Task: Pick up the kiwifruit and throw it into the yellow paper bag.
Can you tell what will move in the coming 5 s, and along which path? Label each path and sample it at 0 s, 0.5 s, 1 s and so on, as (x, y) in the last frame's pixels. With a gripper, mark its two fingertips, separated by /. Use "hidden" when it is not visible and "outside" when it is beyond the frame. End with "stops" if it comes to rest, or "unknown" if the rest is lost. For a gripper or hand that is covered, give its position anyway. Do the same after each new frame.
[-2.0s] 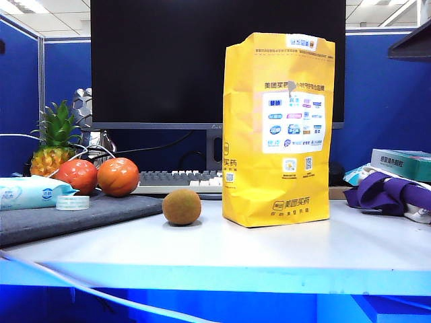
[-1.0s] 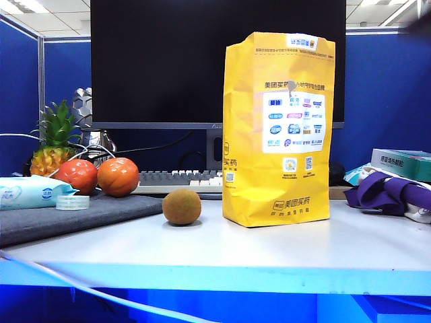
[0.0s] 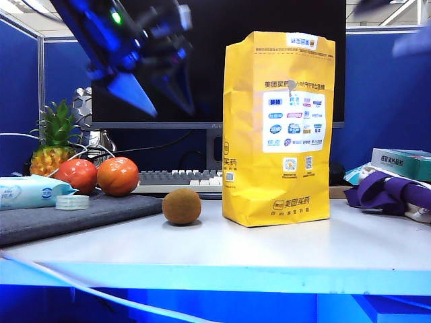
brown kiwifruit: (182, 207) (182, 207) (183, 207) (193, 206) (193, 206) (193, 206) (194, 206) (196, 206) (187, 204) (191, 204) (191, 205)
robot's left gripper: (160, 114)/(197, 114) (171, 174)/(206, 178) (176, 197)/(211, 204) (184, 211)/(191, 213) (181, 209)/(216, 213) (191, 188)/(224, 193) (189, 189)/(222, 196) (191, 202)/(224, 209) (194, 198)/(207, 202) (165, 80)/(176, 82) (170, 94)/(201, 94)
robot's right gripper: (366, 6)/(407, 39) (334, 29)/(364, 76) (318, 16)/(345, 70) (318, 16)/(346, 68) (317, 15)/(345, 67) (316, 12)/(344, 62) (314, 10)/(342, 55) (312, 11)/(341, 56) (313, 12)/(342, 56) (312, 7)/(340, 51) outside/(336, 38)

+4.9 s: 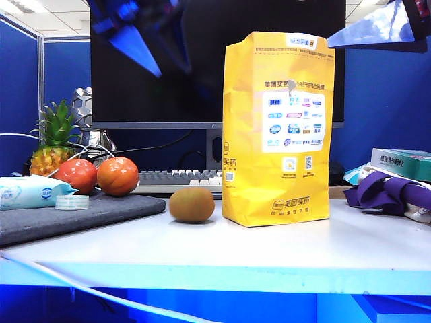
brown kiwifruit: (192, 205) (190, 206) (190, 206) (190, 205) (188, 199) (169, 138) (147, 26) hidden hidden hidden hidden
robot's left gripper: (162, 73)/(195, 72) (172, 180)/(180, 200) (197, 172)/(204, 194) (199, 192)/(204, 212) (192, 210)/(195, 220) (170, 150)/(175, 158) (140, 29)/(151, 37) outside outside (274, 9)/outside outside
robot's right gripper: outside/(336, 39) outside/(338, 44) (315, 16)/(342, 58) (307, 39)/(336, 75) (305, 37)/(333, 72) (304, 33)/(332, 68) (298, 9)/(325, 50) outside outside outside outside

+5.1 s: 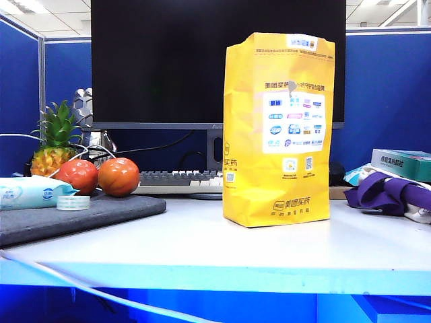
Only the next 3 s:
robot's right gripper: outside outside outside outside (428, 35)/outside (425, 91)/outside (426, 94)/outside

